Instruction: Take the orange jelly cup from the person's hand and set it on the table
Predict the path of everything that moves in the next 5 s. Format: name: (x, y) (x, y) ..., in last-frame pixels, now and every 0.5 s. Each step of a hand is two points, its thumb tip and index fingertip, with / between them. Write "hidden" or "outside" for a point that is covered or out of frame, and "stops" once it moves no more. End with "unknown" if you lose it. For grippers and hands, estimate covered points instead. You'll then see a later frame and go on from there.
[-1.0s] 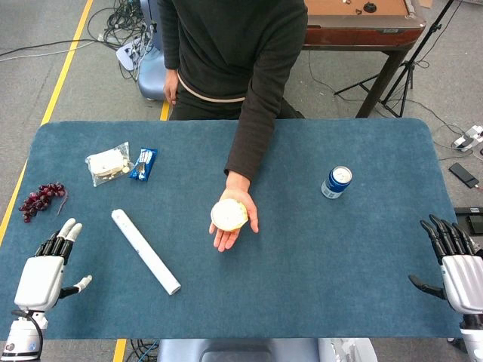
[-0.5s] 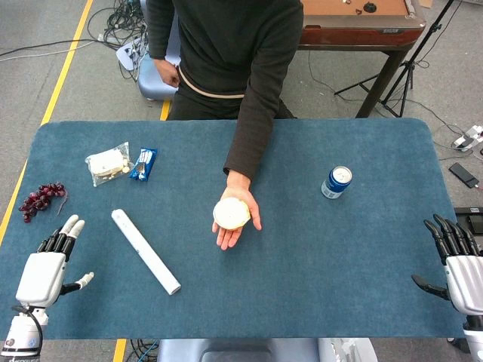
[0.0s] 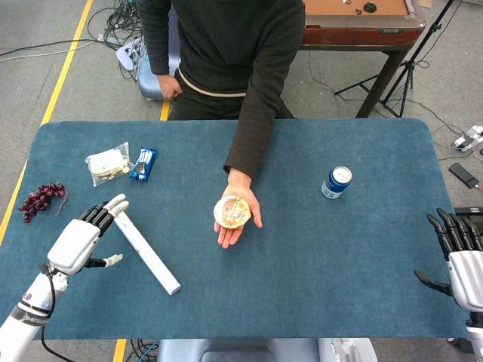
orange jelly cup: (232, 212) (231, 210) (230, 211) (231, 211) (232, 212) (232, 213) (213, 202) (168, 198) (158, 208) (164, 212) (163, 211)
left robot hand: (122, 256)/(128, 203) (166, 242)/(187, 192) (201, 236)/(232, 192) (221, 233)/(254, 196) (227, 232)/(252, 204) (229, 232)/(250, 206) (213, 221)/(230, 192) (172, 217)/(184, 188) (161, 227)/(174, 198) (165, 229)/(179, 200) (157, 226)/(178, 187)
right robot hand: (414, 271)/(427, 215) (414, 270)/(426, 214) (418, 271)/(430, 215) (422, 272)/(435, 217) (426, 275)/(442, 219) (429, 275)/(445, 219) (425, 274)/(441, 218) (421, 272)/(435, 217) (421, 273)/(434, 218) (423, 275)/(437, 219) (424, 275)/(439, 219)

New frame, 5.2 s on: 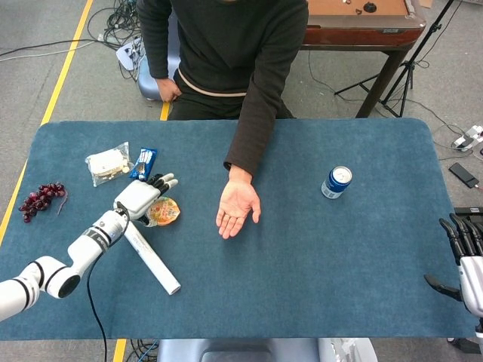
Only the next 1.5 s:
left robot hand: (154, 225)/(177, 182) (117, 224)/(124, 174) (86, 253)/(81, 199) (78, 273)/(67, 220)
right robot hand: (424, 275)/(439, 219) (420, 275)/(434, 218) (409, 276)/(420, 219) (402, 278)/(412, 221)

